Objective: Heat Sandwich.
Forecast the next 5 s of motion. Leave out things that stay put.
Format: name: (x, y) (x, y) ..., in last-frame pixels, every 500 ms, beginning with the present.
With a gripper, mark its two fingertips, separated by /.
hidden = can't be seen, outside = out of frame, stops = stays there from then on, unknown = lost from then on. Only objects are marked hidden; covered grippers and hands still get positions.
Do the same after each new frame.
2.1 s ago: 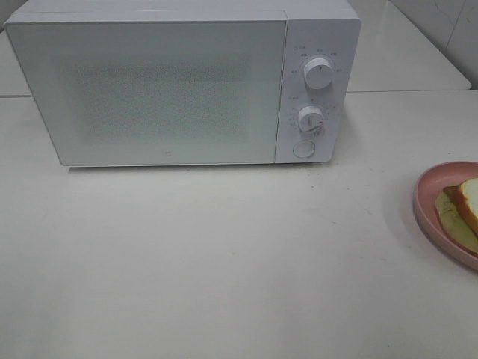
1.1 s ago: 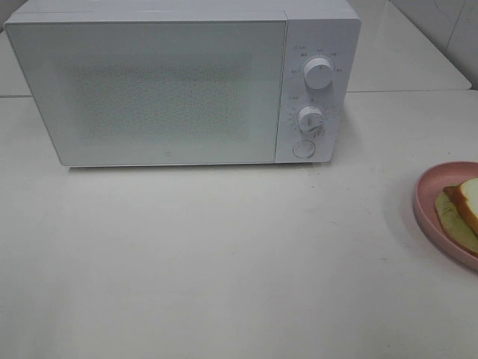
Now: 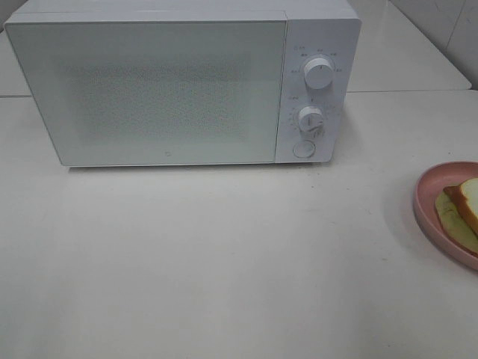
black robot gripper: outside outside (457, 76)/(463, 66) (426, 100)/(433, 83) (375, 140)/(382, 112) (342, 165)/(351, 134) (323, 181)/(335, 151) (314, 177)/(329, 153) (341, 149)/(350, 138) (346, 159)/(350, 150) (340, 181)/(342, 172)

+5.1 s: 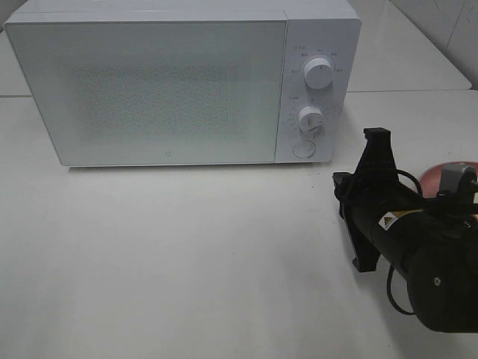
white microwave door: (155, 91) (155, 91) (155, 91) (155, 91) (154, 95) (145, 113) (136, 131) (106, 156) (84, 172) stops
black robot gripper: (339, 185)/(341, 177) (331, 173)/(332, 164) (318, 160)/(319, 152) (307, 155)/(307, 149) (303, 152)/(304, 147) (302, 152)/(303, 147) (302, 151)/(303, 146) (302, 150)/(302, 145) (303, 149)/(304, 143) (310, 153)/(311, 146) (317, 164)/(319, 157)

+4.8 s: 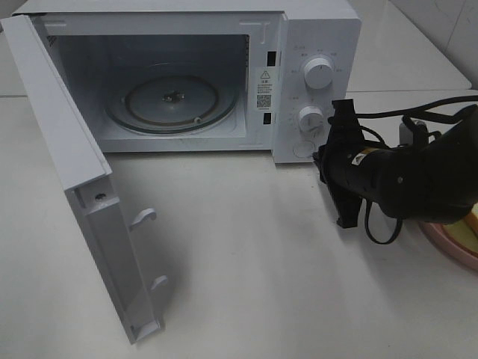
black robot gripper: (317, 160)/(319, 153) (317, 171)/(318, 163) (302, 183)/(305, 174) (295, 209)/(298, 196) (318, 218)/(348, 207) (374, 213)/(431, 193) (405, 210)/(464, 197) (400, 236)/(454, 222) (396, 249)/(446, 233) (408, 246)/(443, 233) (425, 243)/(441, 233)

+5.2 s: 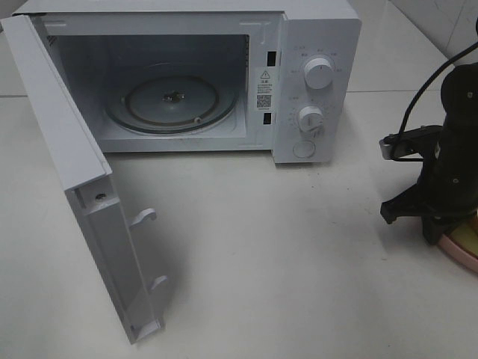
pink plate with sandwich: (477, 218) (477, 220) (477, 225) (477, 224) (475, 215) (451, 218) (422, 215) (388, 205) (340, 195) (295, 181) (281, 172)
black robot gripper: (432, 242)/(441, 233) (441, 250)/(450, 239) (439, 262)/(449, 249) (432, 266)/(444, 252) (421, 257)/(433, 242) (409, 266)/(420, 251) (395, 266)/(403, 252) (378, 266)/(383, 251) (355, 263)/(358, 246) (332, 250)/(335, 233) (333, 234)/(335, 217)

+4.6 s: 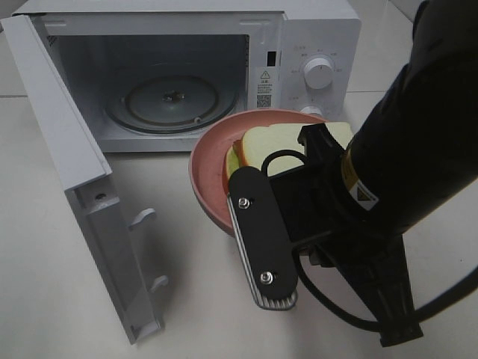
pink plate with sandwich: (288, 178) (279, 171) (265, 162) (246, 157) (224, 151) (201, 141) (184, 130) (172, 117) (165, 103) (161, 99) (171, 95)
black robot gripper: (328, 247)/(331, 230) (335, 230)/(336, 214) (330, 210)/(329, 195) (306, 202)/(306, 187) (277, 194)/(277, 179) (247, 181)/(247, 168) (223, 168)/(223, 155) (203, 153)/(204, 140) (186, 139)/(187, 127) (177, 134)/(177, 122) (184, 130)/(185, 119)

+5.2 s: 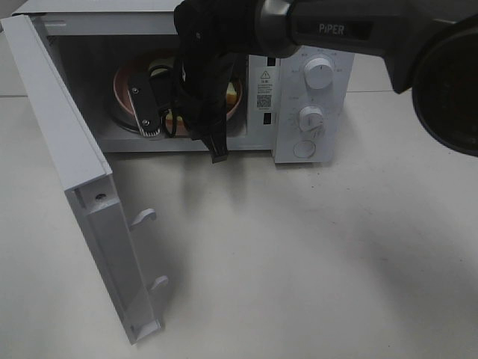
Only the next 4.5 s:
pink plate with sandwich: (178, 91) (178, 100) stops
black robot gripper: (190, 127)/(191, 116) (190, 131)/(191, 120) (191, 140)/(195, 116) (192, 149)/(198, 112) (206, 159)/(214, 111) (234, 174)/(243, 120) (260, 185)/(275, 132) (302, 221)/(323, 165) (376, 241)/(400, 190) (471, 266)/(477, 221)

